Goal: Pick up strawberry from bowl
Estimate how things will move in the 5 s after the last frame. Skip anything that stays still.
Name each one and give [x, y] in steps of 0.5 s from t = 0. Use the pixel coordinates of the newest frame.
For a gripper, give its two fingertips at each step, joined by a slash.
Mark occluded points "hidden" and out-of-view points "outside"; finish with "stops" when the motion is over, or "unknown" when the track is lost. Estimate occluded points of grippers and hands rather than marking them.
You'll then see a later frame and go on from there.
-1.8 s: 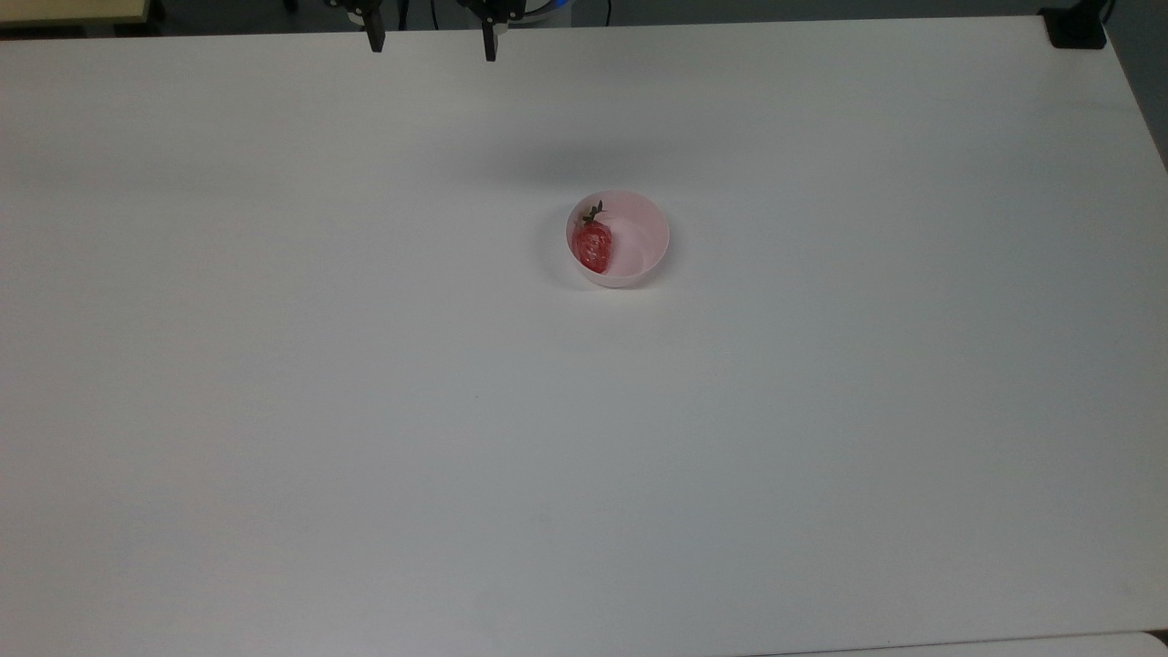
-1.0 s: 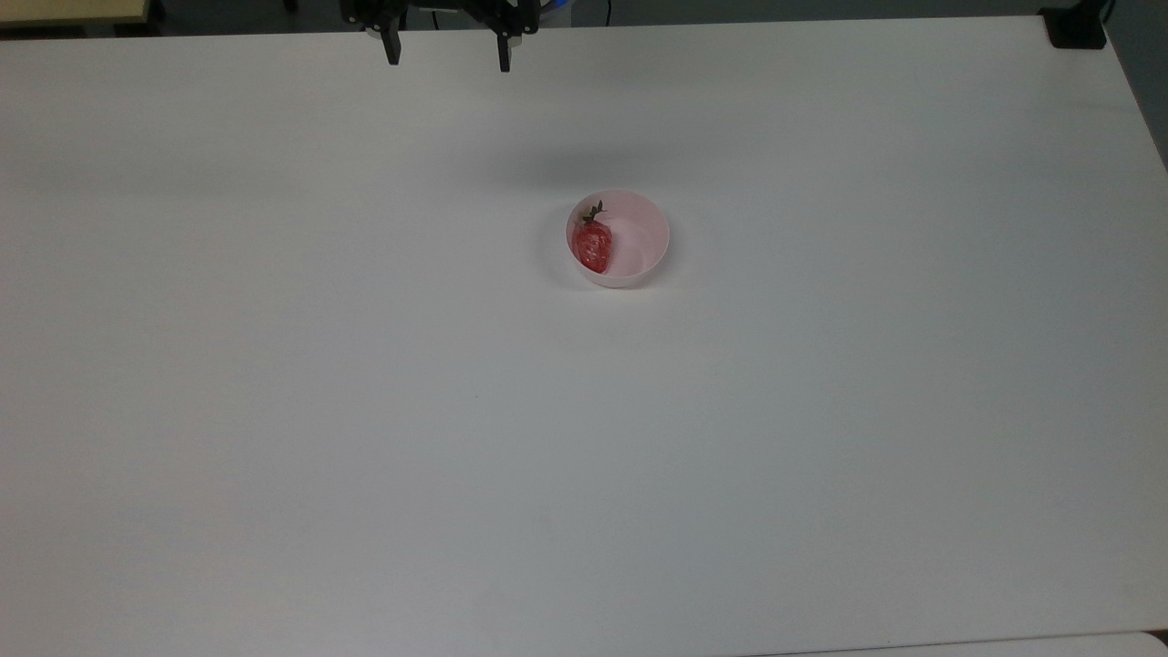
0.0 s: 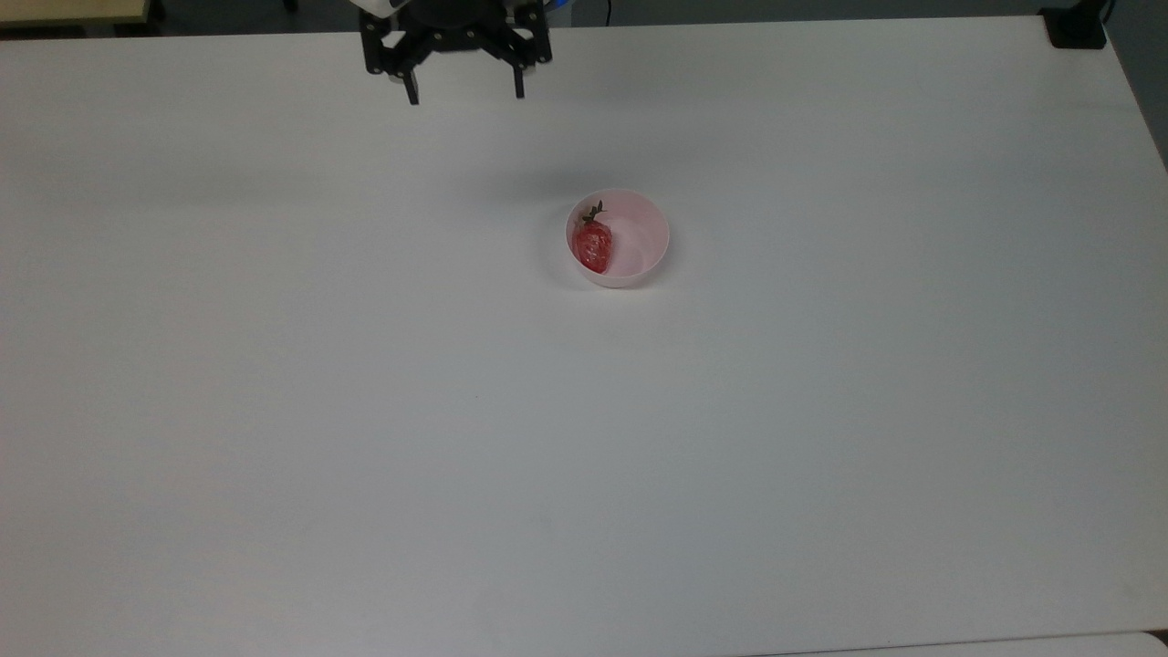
red strawberry: [591, 241] [591, 241] [591, 241] [591, 241] [591, 241] [591, 241] [591, 241] [595, 248] [592, 259] [590, 266] [590, 268]
gripper: [418, 102]/[514, 96] [460, 103]/[548, 124] [480, 103]/[562, 134] [497, 111]/[571, 150] [542, 181]/[590, 238] [592, 218]/[629, 259] [607, 230]/[641, 267] [604, 238]/[636, 273] [608, 250]/[625, 268] stops

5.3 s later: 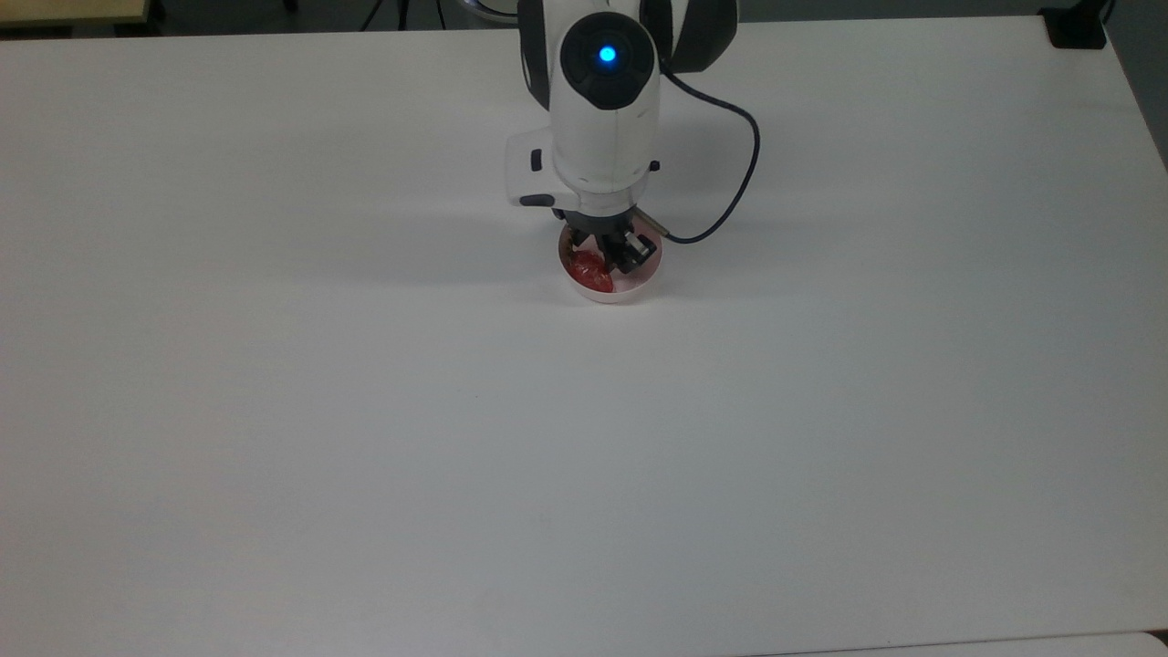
red strawberry: [589, 268] [579, 262] [579, 254] [574, 254] [570, 259] [548, 264] [509, 267] [517, 262] [520, 262] [523, 259] [528, 255]
pink plastic bowl: [610, 254] [604, 254] [604, 250] [601, 250] [597, 252] [573, 254] [530, 257] [533, 257] [540, 255] [549, 254] [555, 251]
gripper: [588, 253]/[615, 276] [582, 241]/[606, 286] [614, 241]/[629, 278] [610, 260]/[613, 266] [603, 266]/[603, 266] [581, 269]/[589, 268] [513, 276]/[565, 252] [486, 285]/[547, 255] [487, 287]/[545, 258] [506, 268]/[566, 242] [524, 274]/[583, 252]

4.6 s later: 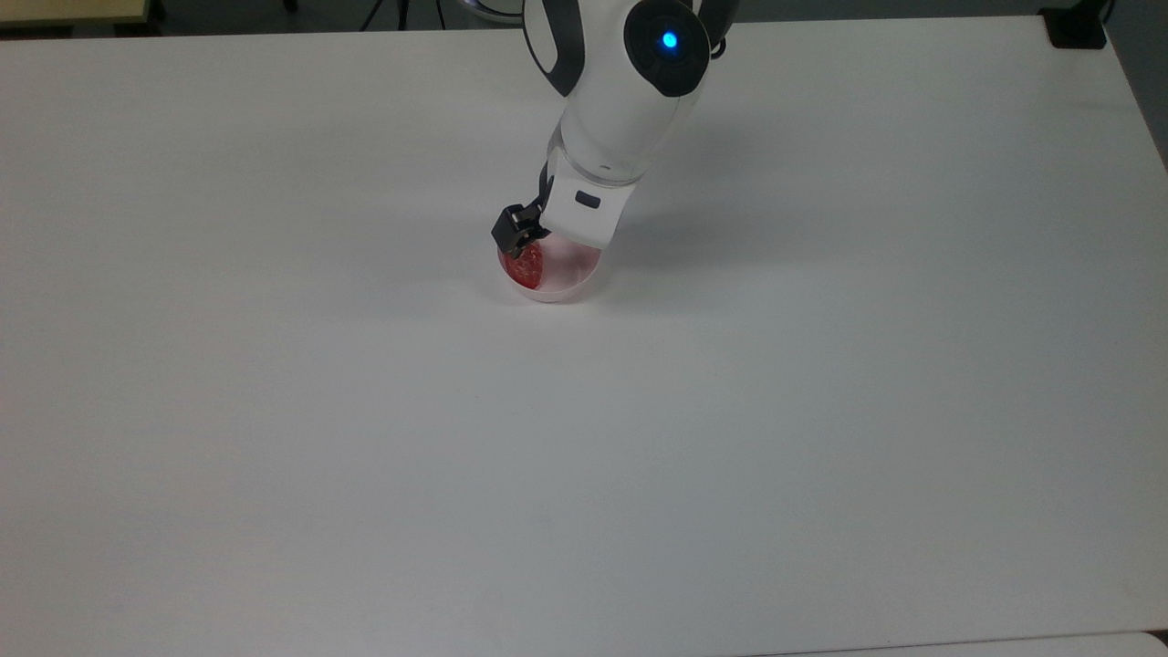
red strawberry: [522, 259] [530, 254] [542, 254] [531, 235] [410, 203] [300, 220] [263, 247] stops
gripper: [516, 261]/[577, 237] [525, 280]/[582, 258] [539, 279]/[567, 268] [521, 265]/[551, 256] [407, 211]/[443, 208] [266, 239]/[303, 240] [255, 267]/[289, 268] [219, 258]/[298, 264] [236, 166]/[325, 177] [341, 99]/[436, 111] [355, 106]/[449, 116]

